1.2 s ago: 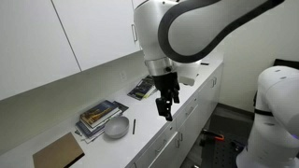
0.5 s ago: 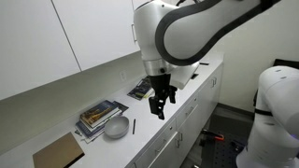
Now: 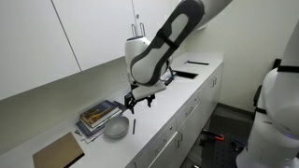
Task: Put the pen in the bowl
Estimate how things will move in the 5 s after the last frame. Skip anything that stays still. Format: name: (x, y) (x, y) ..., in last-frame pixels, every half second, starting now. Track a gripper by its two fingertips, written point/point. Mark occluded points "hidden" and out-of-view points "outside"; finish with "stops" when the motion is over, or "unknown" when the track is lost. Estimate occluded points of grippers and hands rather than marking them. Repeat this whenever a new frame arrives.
gripper: (148, 106)/(133, 113) (141, 106)/(127, 108) (139, 107)/(126, 108) (143, 110)/(130, 109) (143, 114)/(132, 114) (142, 119)/(132, 119) (139, 120)/(134, 120) (136, 120)/(134, 120) (139, 121)/(131, 121) (138, 122)/(131, 123) (135, 123)/(133, 123)

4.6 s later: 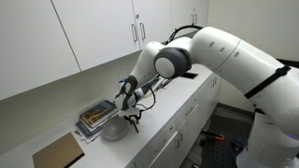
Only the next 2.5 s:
black pen: (135, 126) (133, 125) (132, 110) (123, 120) (114, 129) (114, 130)
gripper: (138, 123)/(131, 123) (135, 122)/(133, 122) (133, 108)/(131, 108) (125, 115)/(123, 115) (118, 123)/(116, 122) (120, 121)/(114, 120)

